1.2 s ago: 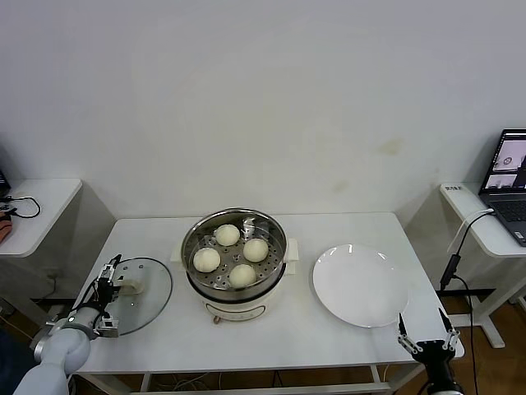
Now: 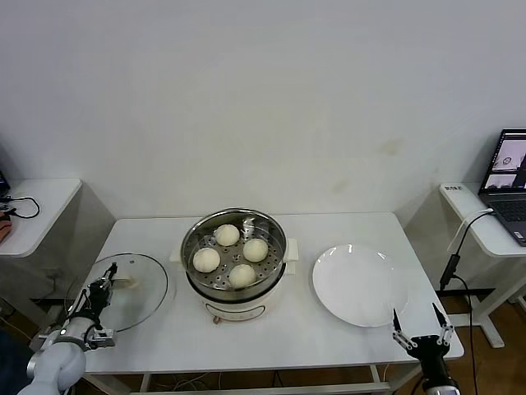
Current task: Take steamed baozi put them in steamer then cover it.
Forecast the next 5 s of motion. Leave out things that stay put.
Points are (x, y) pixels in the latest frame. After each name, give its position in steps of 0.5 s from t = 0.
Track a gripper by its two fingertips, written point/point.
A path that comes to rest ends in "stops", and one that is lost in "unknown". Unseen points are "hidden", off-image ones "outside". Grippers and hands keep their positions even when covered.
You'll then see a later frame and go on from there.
glass lid with white handle: (121, 292) (86, 280) (117, 254) (168, 243) (213, 236) (233, 244) stops
robot's left gripper: (117, 267)/(117, 269) (84, 252)/(86, 254) (98, 225)/(99, 227) (160, 214)/(161, 216) (208, 204)/(209, 206) (228, 212)/(229, 214) (232, 218)/(232, 221) (231, 216)/(232, 221) (225, 212)/(229, 232) (216, 222)/(227, 246) (157, 262)/(194, 277)
robot's right gripper: (436, 304)/(398, 309) (426, 298)/(389, 303) (417, 297)/(381, 303) (408, 299)/(373, 306) (403, 299)/(369, 306) (402, 301)/(368, 308) (401, 302)/(367, 310) (400, 303)/(366, 311) (399, 304)/(365, 312) (399, 305)/(365, 313) (392, 307)/(358, 317)

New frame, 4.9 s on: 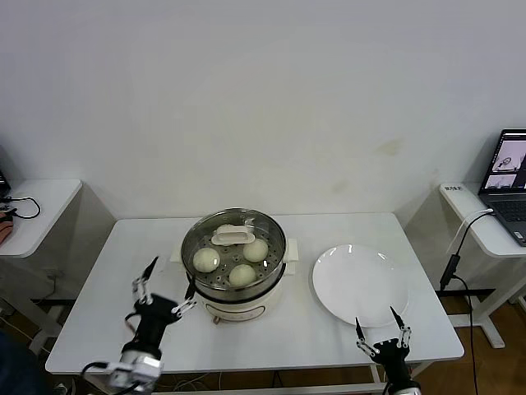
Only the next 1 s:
robot's left gripper: (168, 251)/(201, 270) (131, 308)/(171, 310) (119, 337)/(159, 334)
robot's right gripper: (394, 307)/(360, 316) (384, 311)/(351, 321) (377, 313)/(343, 322)

